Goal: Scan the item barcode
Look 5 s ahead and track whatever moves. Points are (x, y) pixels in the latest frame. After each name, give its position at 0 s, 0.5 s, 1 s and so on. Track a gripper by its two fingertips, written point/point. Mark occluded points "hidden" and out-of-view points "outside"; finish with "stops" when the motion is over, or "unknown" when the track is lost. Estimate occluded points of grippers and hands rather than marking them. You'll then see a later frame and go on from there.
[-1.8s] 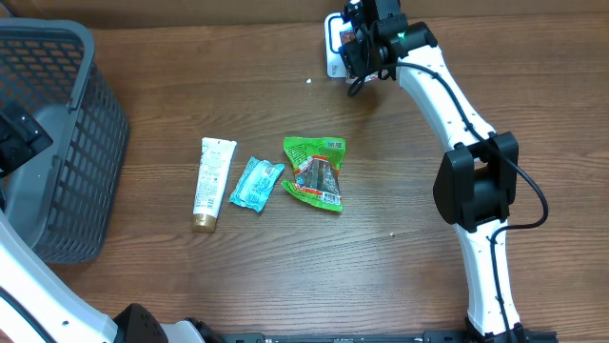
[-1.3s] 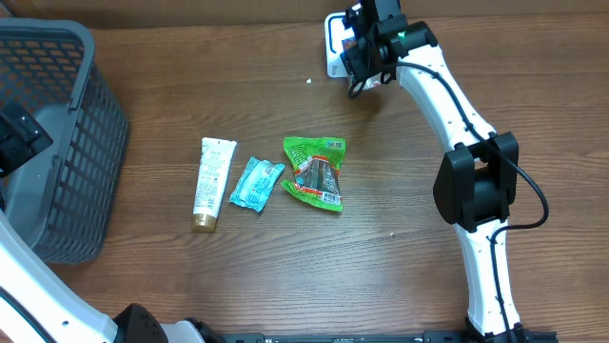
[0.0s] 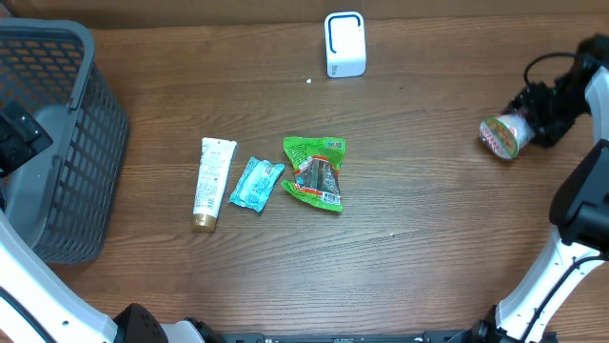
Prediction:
green snack bag: (315, 172) (315, 172) (315, 172) (315, 172) (315, 172) (315, 172) (346, 195) (359, 204) (363, 209) (361, 205) (361, 187)
robot's right gripper: (504, 115)/(525, 139) (504, 112)/(526, 150) (526, 76)/(556, 114) (397, 102)/(437, 115) (322, 147)/(359, 134) (302, 140)/(334, 129) (341, 176)/(376, 181) (378, 164)/(420, 165) (367, 191)/(396, 191) (368, 203)/(379, 202) (368, 180)/(368, 180)

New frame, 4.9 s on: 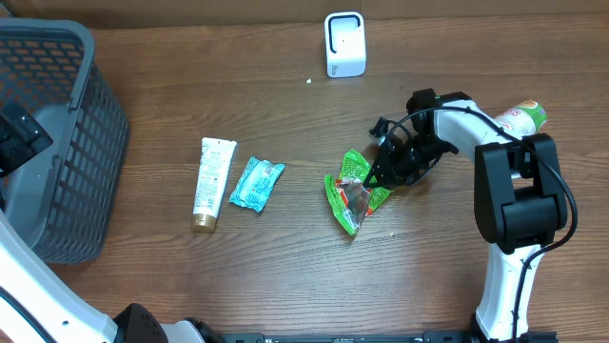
green snack bag: (357, 191) (370, 175) (360, 175) (357, 175) (356, 175) (354, 174) (355, 163) (371, 111) (359, 75) (354, 21) (347, 6)
robot's right gripper: (367, 187)/(367, 187) (373, 172)/(398, 175) (359, 171)/(390, 164) (356, 146)/(385, 127) (353, 158)/(376, 136) (356, 178)/(371, 166) (357, 170)/(357, 170) (395, 111)/(395, 111) (387, 90)/(387, 90) outside outside

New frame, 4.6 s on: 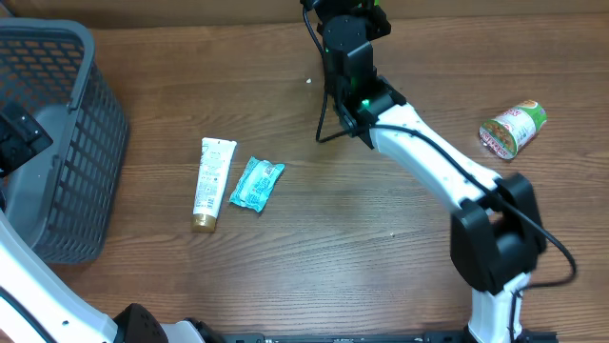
green snack bag: (354, 8) (344, 6) (334, 4) (332, 4) (336, 24) (387, 81) (489, 157) (547, 199) stops
robot's right gripper: outside (367, 2)/(367, 2) (345, 2)/(346, 2) (340, 4)/(340, 4) (336, 37)/(336, 37) (474, 79)/(474, 79) (573, 164)/(573, 164) (537, 160)/(560, 199) (409, 106)/(441, 123) (263, 149)/(292, 151) (204, 180)/(232, 174)

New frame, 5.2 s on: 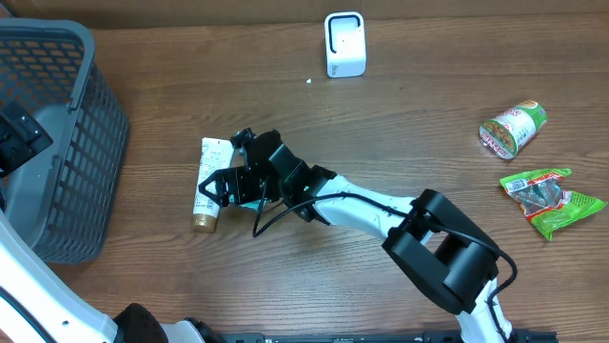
light blue packet: (256, 184) (261, 184) (294, 171) (294, 171) (294, 171) (287, 171) (284, 174) (300, 155) (330, 123) (370, 100) (367, 21)
robot's right gripper: (202, 188)/(231, 182) (239, 194)/(269, 198) (290, 154)/(319, 162) (303, 154)/(332, 149) (297, 163)/(322, 152) (289, 172)/(310, 163) (297, 166)/(299, 165) (321, 162)/(321, 162) (353, 111)/(353, 111) (390, 93)/(390, 93) (389, 21)/(389, 21)

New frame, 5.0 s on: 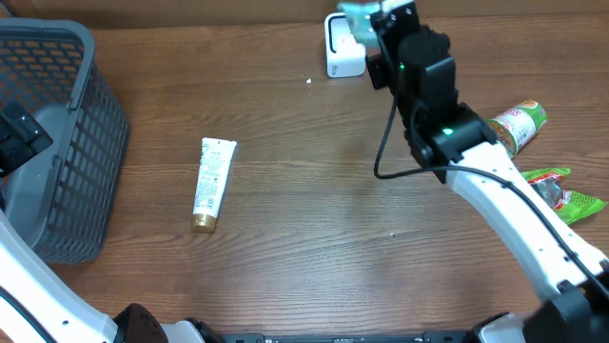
green and white noodle cup: (513, 130) (513, 130) (513, 130) (513, 130) (513, 130) (513, 130) (513, 130) (513, 130) (513, 130) (509, 122) (508, 117)
light blue packet: (367, 21) (381, 10) (374, 14) (367, 19) (360, 24) (360, 24) (362, 29) (417, 57) (538, 137) (523, 164) (517, 155)
robot's right gripper: (389, 21)/(389, 21) outside (359, 15)/(359, 15) (355, 24)/(355, 24) (358, 26)/(358, 26) (359, 26)/(359, 26) (360, 28)/(360, 28) (446, 66)/(446, 66) (567, 150)/(567, 150) (559, 149)/(576, 179) (407, 75)/(436, 86)

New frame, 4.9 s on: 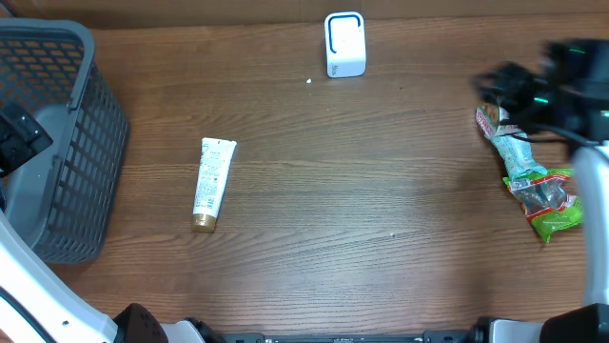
white tube with gold cap: (212, 184) (212, 184) (212, 184) (212, 184) (212, 184) (207, 185) (207, 185) (209, 185) (209, 185) (218, 177) (263, 160)
robot's right gripper: (459, 79)/(486, 97) (250, 107)/(279, 106) (179, 175)/(205, 166) (205, 188)/(233, 185) (208, 190)/(236, 184) (201, 195)/(223, 187) (252, 183)/(266, 184) (253, 157)/(278, 151) (190, 189)/(223, 163) (205, 192)/(233, 172) (275, 180)/(302, 170)

